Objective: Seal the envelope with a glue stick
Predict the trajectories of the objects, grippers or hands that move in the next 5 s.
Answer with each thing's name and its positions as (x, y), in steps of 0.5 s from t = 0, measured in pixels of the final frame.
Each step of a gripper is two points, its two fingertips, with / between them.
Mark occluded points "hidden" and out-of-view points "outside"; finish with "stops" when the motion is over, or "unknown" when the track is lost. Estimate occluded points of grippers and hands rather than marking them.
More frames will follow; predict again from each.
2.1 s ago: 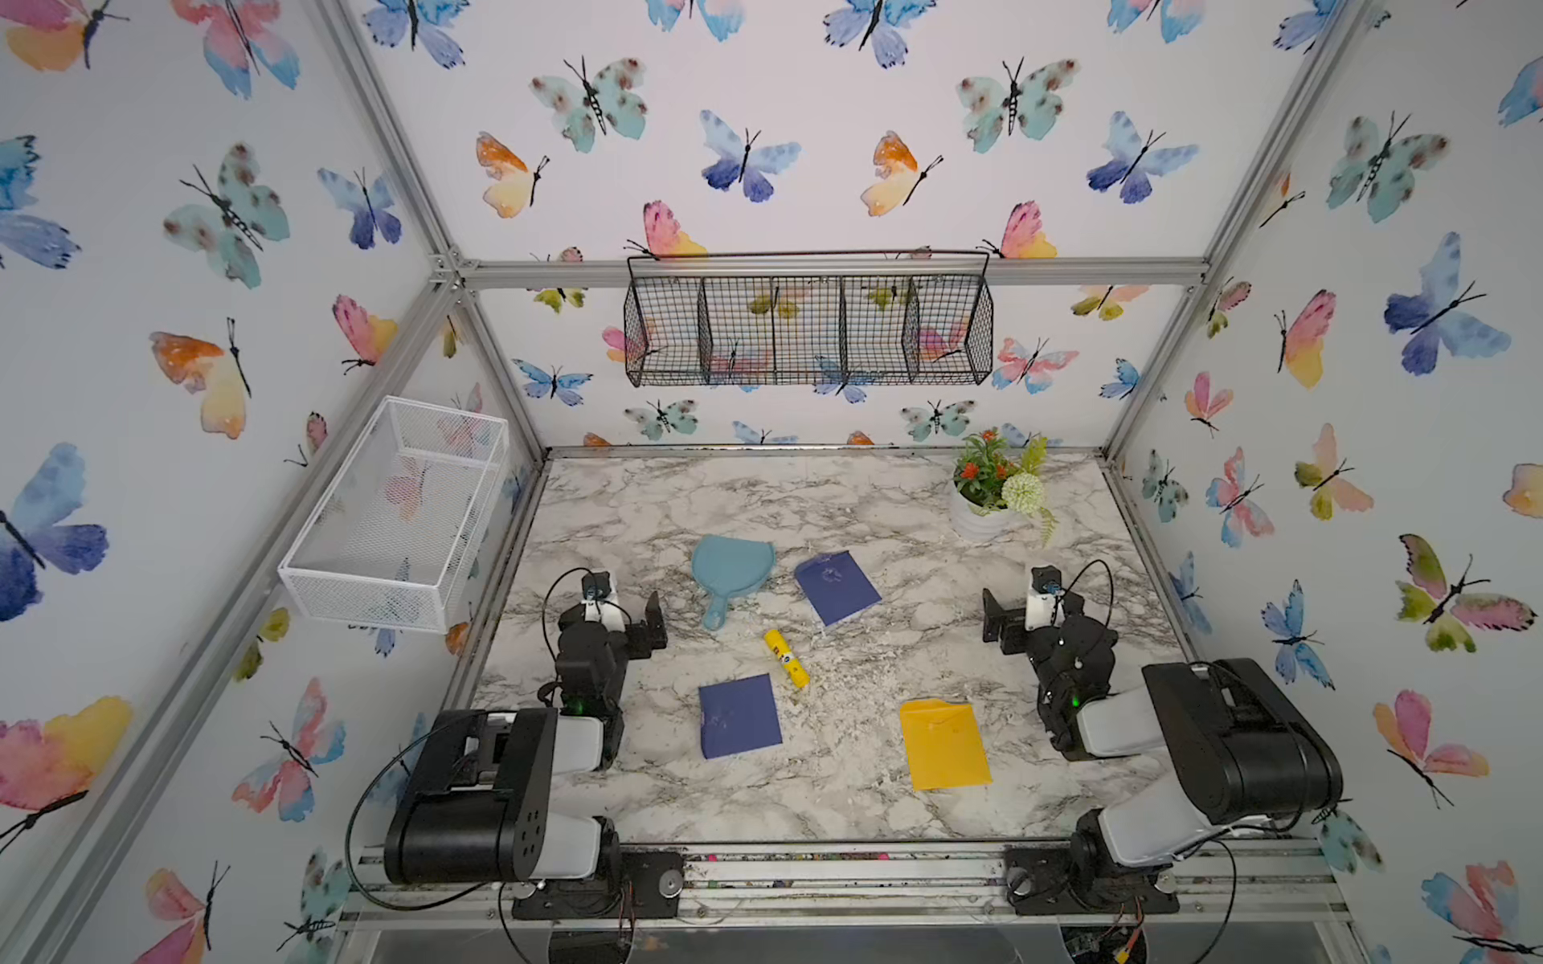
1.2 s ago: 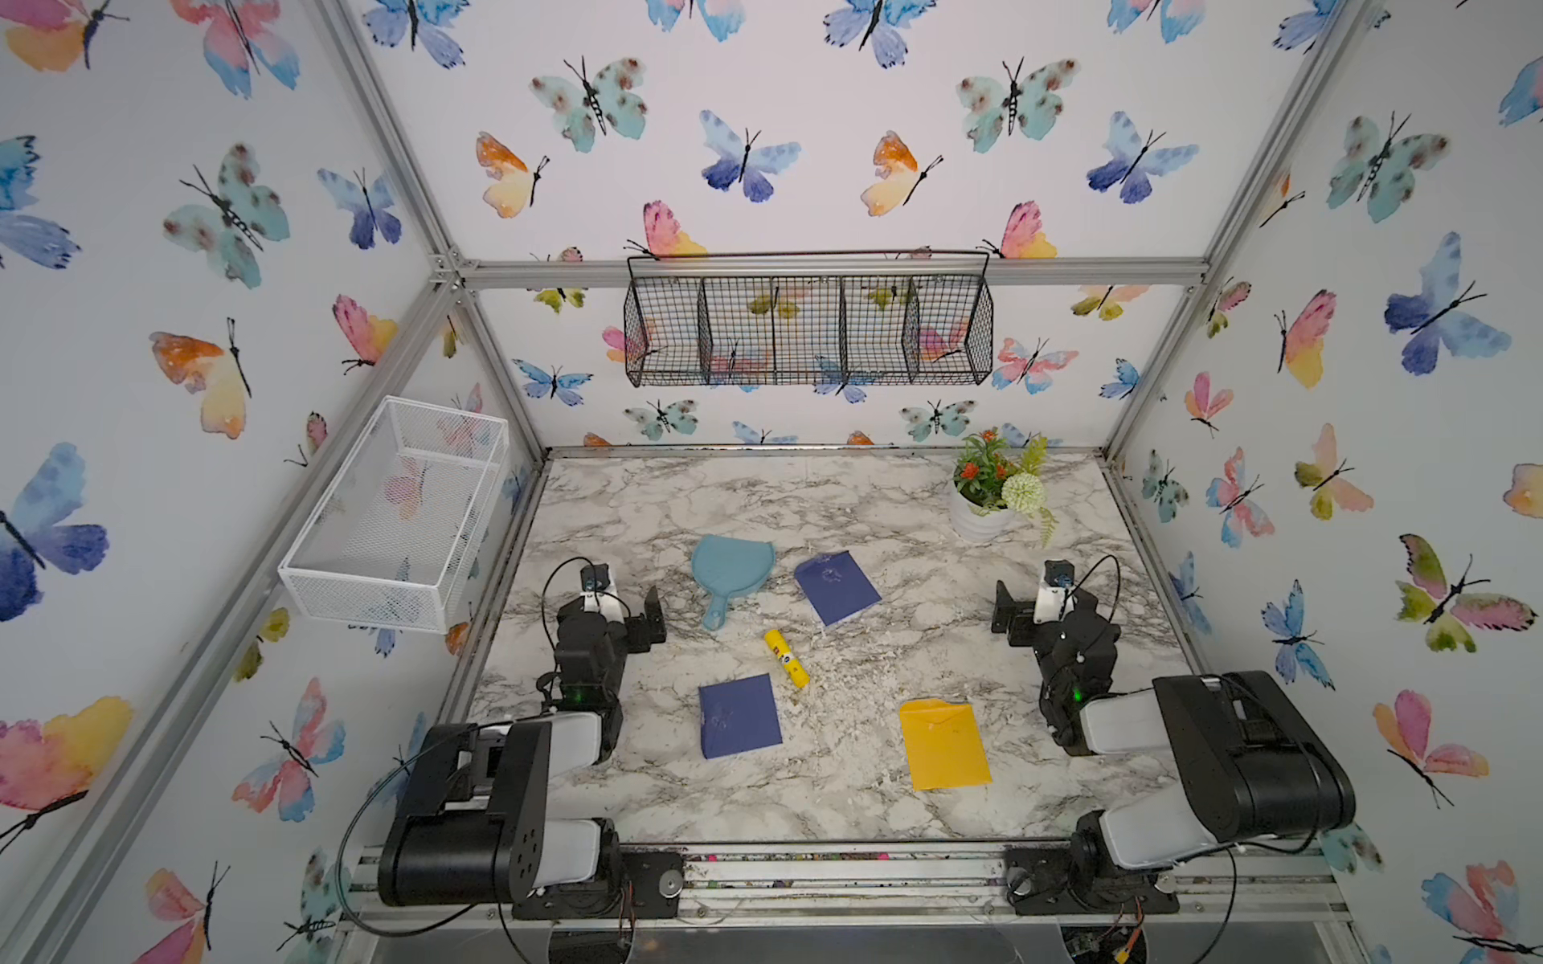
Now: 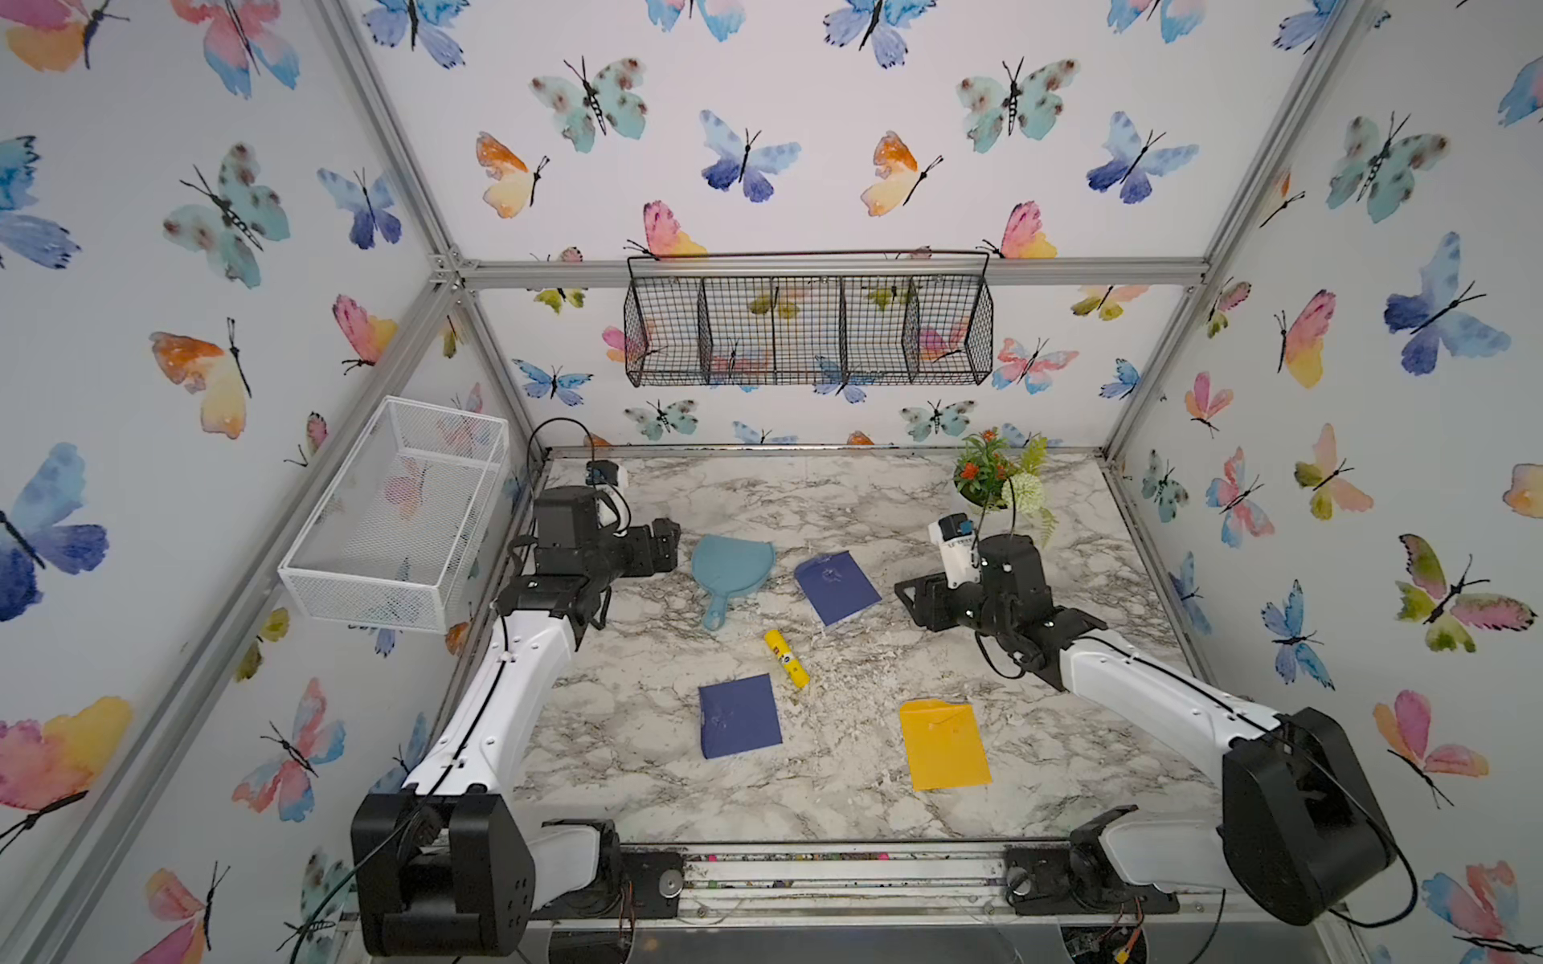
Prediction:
yellow glue stick: (791, 663) (791, 663) hidden hidden hidden (807, 643) (827, 630) (839, 621) stops
yellow glue cap: (776, 641) (776, 641) (774, 639) (778, 636) (784, 634) (790, 629) (796, 615) (801, 606) stops
robot's left gripper: (622, 530)/(679, 528) (619, 542)/(677, 540) (599, 542)/(655, 534) (591, 537)/(648, 527) (591, 537)/(647, 527) (622, 536)/(671, 532) (724, 521)/(761, 540) (763, 542)/(785, 570) (786, 578)/(802, 603) stops
robot's right gripper: (895, 589)/(920, 583) (807, 638)/(825, 628) (773, 672)/(791, 659) (785, 672)/(803, 659) (789, 673)/(802, 664) (805, 655)/(816, 642) (823, 634)/(829, 615) (833, 624)/(838, 603) stops

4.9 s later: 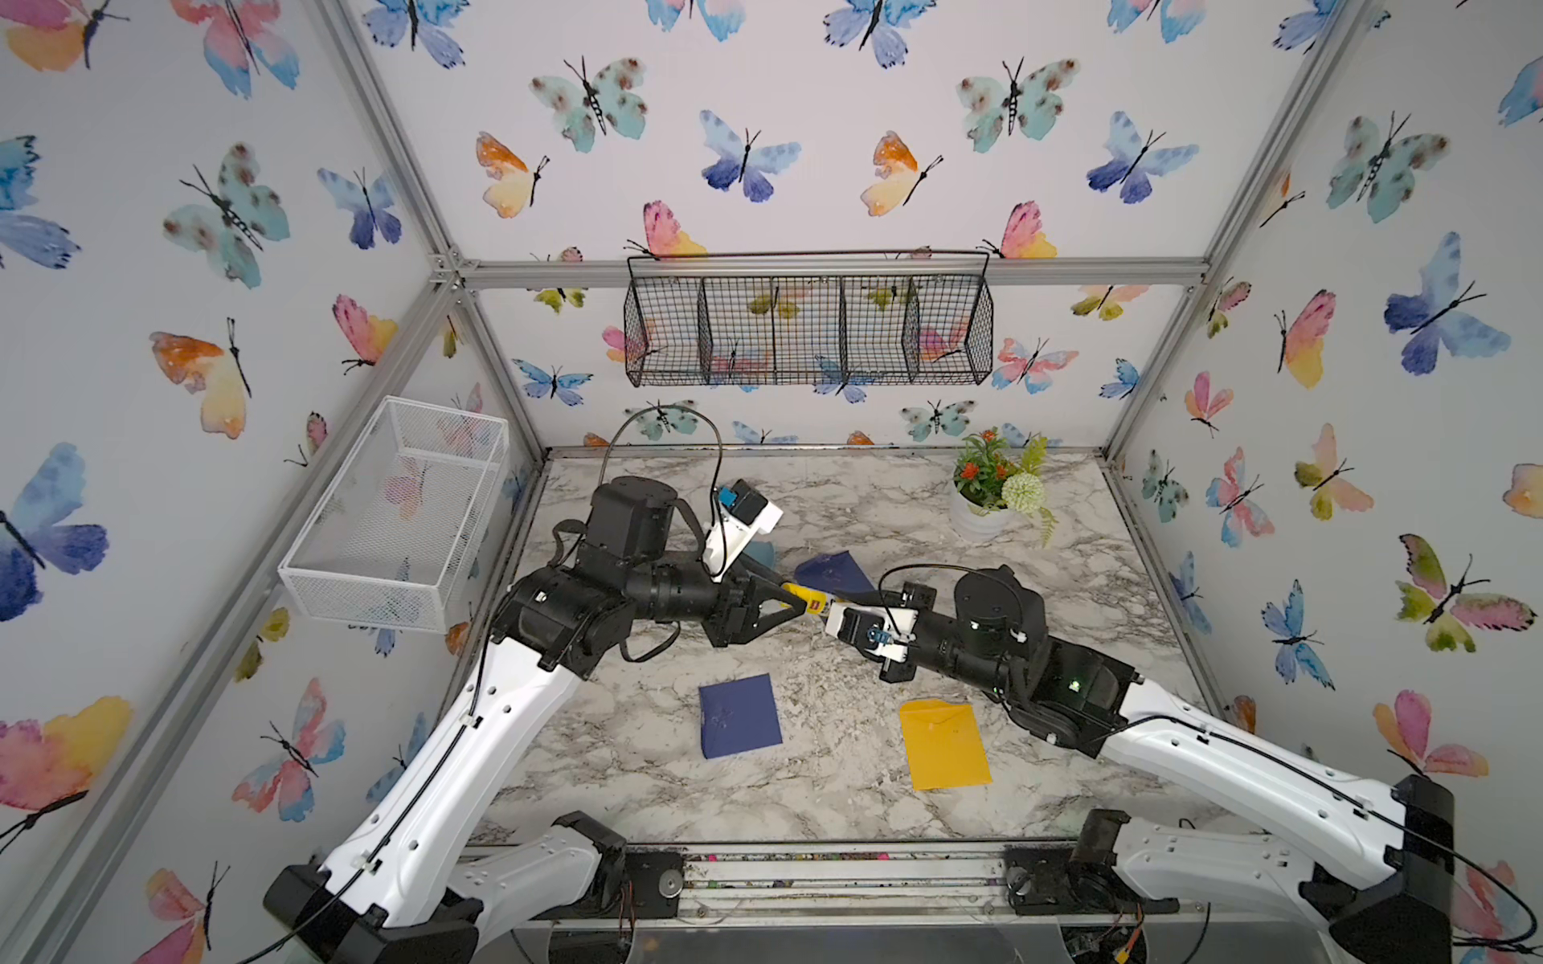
yellow glue cap: (803, 598) (805, 598) (805, 598) (793, 591) (778, 582) (763, 573) hidden hidden hidden hidden hidden
robot's left gripper: (791, 587)/(806, 607) (795, 591)/(804, 602) (794, 592)/(802, 603) (790, 589)/(799, 600) (784, 586)/(793, 599) (768, 570)/(779, 583) (691, 622)/(706, 626) (650, 650)/(664, 650) (646, 644)/(663, 645) (639, 647)/(671, 649) (651, 594)/(686, 595)

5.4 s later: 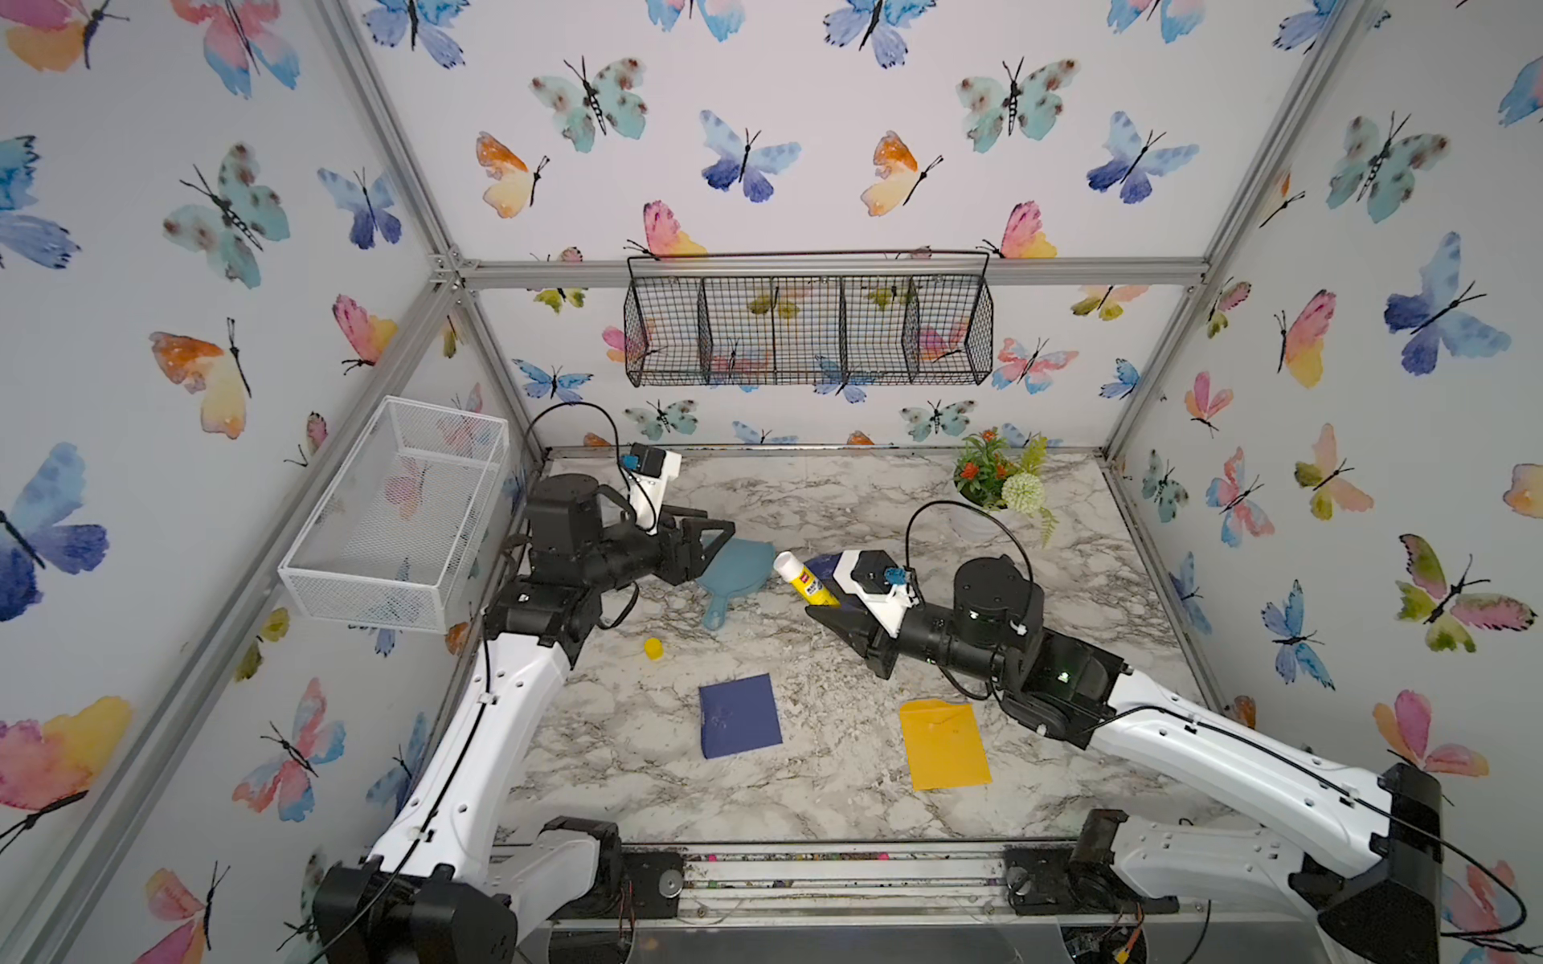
yellow glue stick: (810, 588) (798, 576) (799, 579) (800, 582) (801, 586) (802, 583) (793, 567) (768, 534) (743, 500) (723, 475) (711, 464)
robot's left gripper: (705, 514)/(732, 525) (750, 531)/(758, 561) (797, 572)/(794, 621) (804, 565)/(802, 601) (809, 569)/(807, 600) (815, 562)/(813, 602) (816, 556)/(816, 580) (787, 514)/(788, 541) (762, 485)/(765, 511) (708, 436)/(711, 452) (694, 422)/(694, 435)
robot's right gripper: (807, 609)/(816, 590) (795, 601)/(801, 580) (797, 612)/(799, 587) (797, 626)/(797, 601) (798, 623)/(798, 598) (797, 625)/(798, 599) (805, 628)/(807, 584) (829, 626)/(832, 564) (807, 598)/(811, 536) (781, 554)/(803, 484) (767, 534)/(796, 466)

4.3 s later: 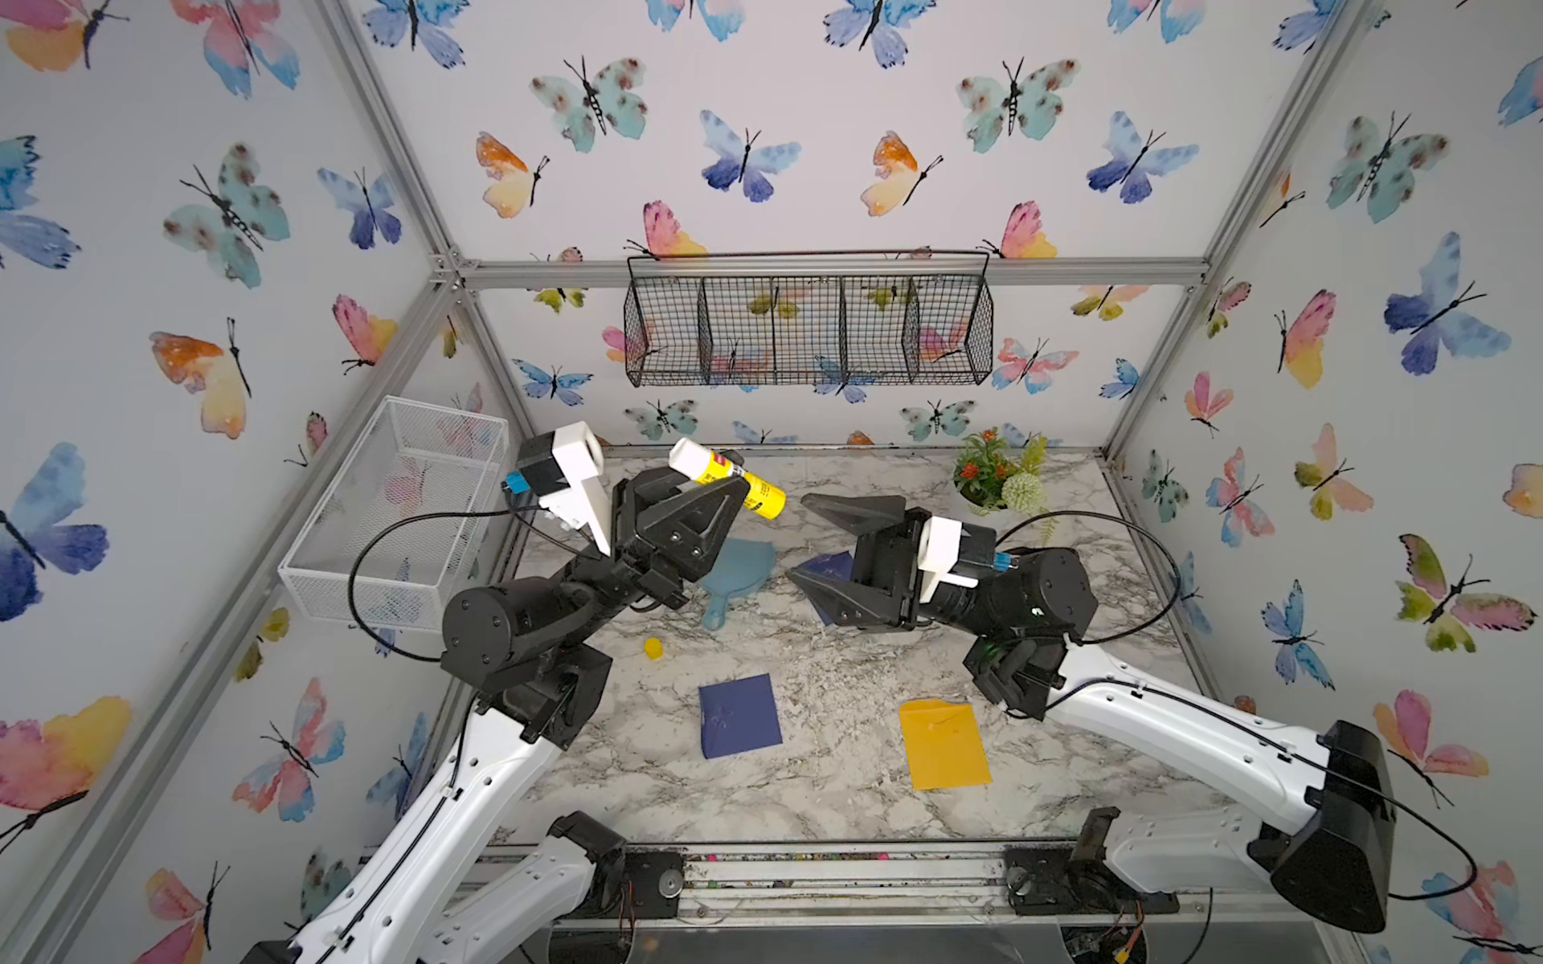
yellow glue stick: (728, 480) (716, 468) (704, 457) (697, 451) (699, 451) (697, 451) (697, 451) (708, 461) (728, 503) (745, 552) (730, 513)
robot's left gripper: (734, 456)/(739, 475) (695, 424)/(695, 437) (694, 423)/(693, 435) (706, 426)/(705, 436) (705, 429)/(704, 439) (699, 431)/(698, 441) (702, 432)/(701, 441) (709, 437)/(709, 449) (738, 504)/(741, 536) (751, 526)/(754, 555) (728, 480)/(735, 496)
robot's right gripper: (790, 573)/(804, 505) (771, 541)/(800, 470) (760, 528)/(787, 463) (735, 496)/(758, 440) (727, 495)/(743, 452) (729, 497)/(743, 455) (731, 493)/(742, 461) (742, 497)/(748, 470) (783, 556)/(775, 534) (795, 574)/(788, 551) (816, 563)/(819, 507)

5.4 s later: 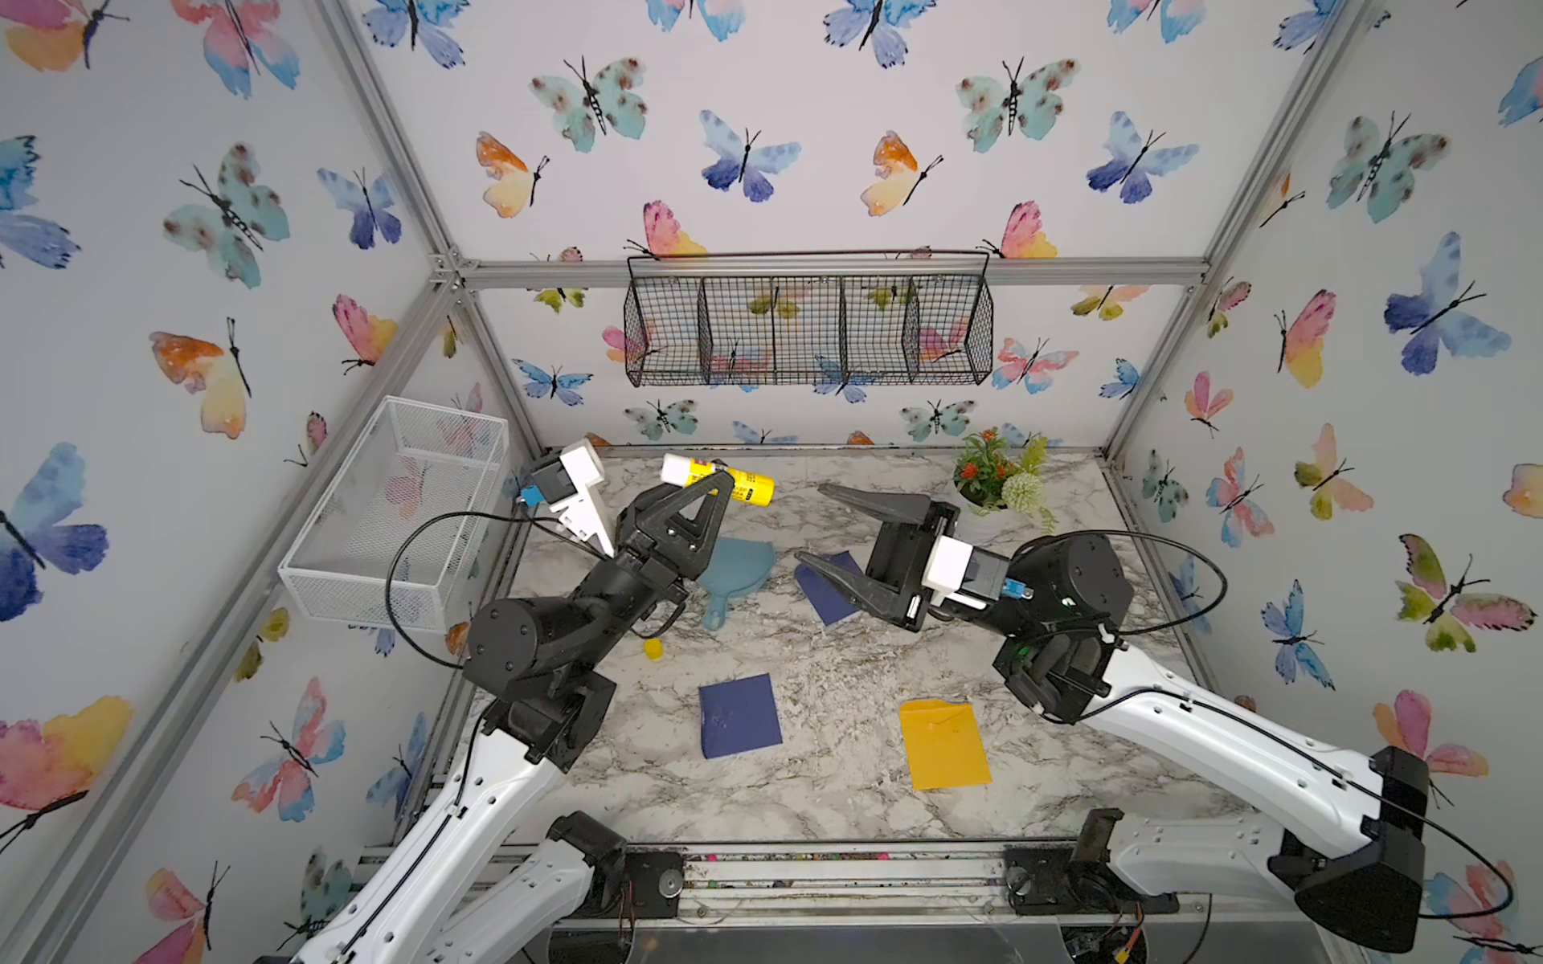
yellow glue stick: (718, 482) (721, 470) (716, 470) (716, 470) (716, 472) (726, 485) (739, 516) (736, 546) (751, 504) (759, 467) (755, 447)
robot's left gripper: (721, 464)/(725, 473) (723, 455)/(725, 459) (721, 455)/(723, 458) (721, 458)/(723, 462) (721, 460)/(723, 464) (723, 458)/(727, 465) (772, 520)/(773, 555) (757, 533)/(759, 570) (761, 479)/(769, 499) (756, 439)/(763, 450) (759, 429)/(763, 439)
robot's right gripper: (798, 554)/(820, 492) (756, 527)/(780, 473) (751, 508)/(768, 469) (751, 504)/(765, 472) (748, 505)/(760, 475) (751, 503)/(760, 479) (802, 582)/(791, 558) (823, 609)/(817, 561) (806, 582)/(814, 535) (795, 571)/(807, 527) (783, 546)/(801, 497)

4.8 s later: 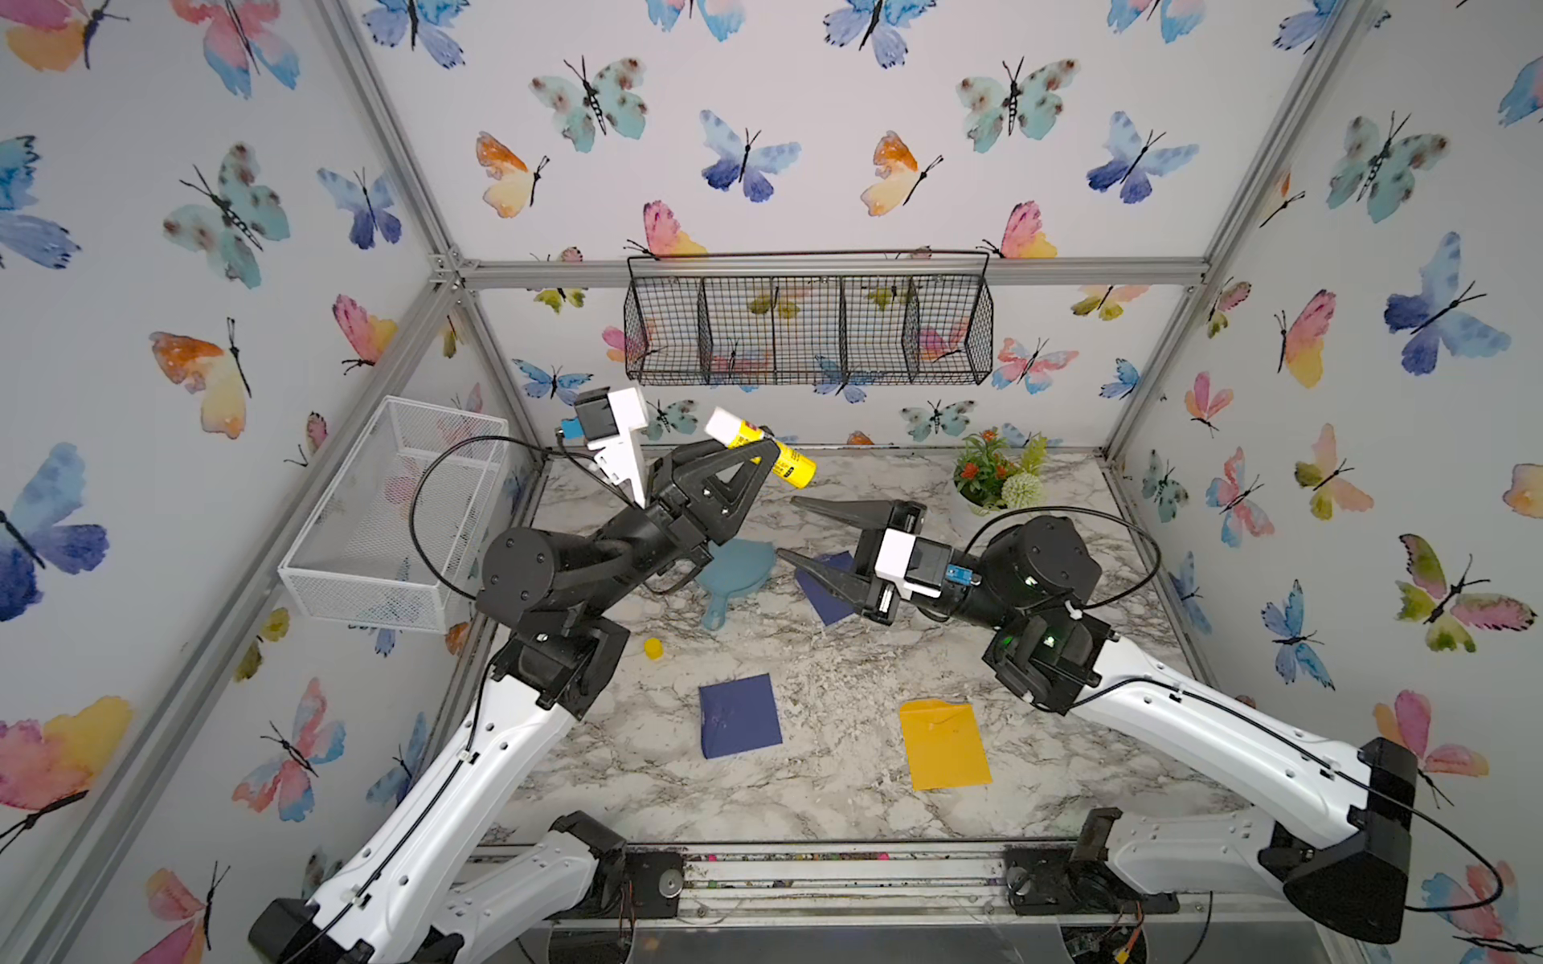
yellow glue stick: (762, 448) (745, 446) (745, 444) (746, 445) (747, 446) (767, 586) (702, 694) (747, 530) (735, 497) (738, 482) (741, 476)
robot's left gripper: (766, 431)/(770, 441) (752, 427)/(756, 439) (753, 427)/(757, 439) (754, 428)/(758, 440) (753, 429)/(757, 441) (776, 559)/(774, 597) (731, 652)/(728, 700) (756, 503)/(762, 532) (736, 467)/(740, 482) (743, 463)/(748, 473) (750, 461)/(756, 469)
robot's right gripper: (777, 553)/(791, 506) (790, 527)/(811, 476) (765, 493)/(783, 454) (772, 488)/(791, 451) (780, 484)/(792, 458) (819, 615)/(814, 583) (845, 677)/(828, 628) (812, 598)/(828, 526) (755, 524)/(783, 460) (740, 504)/(763, 447) (730, 492)/(744, 457)

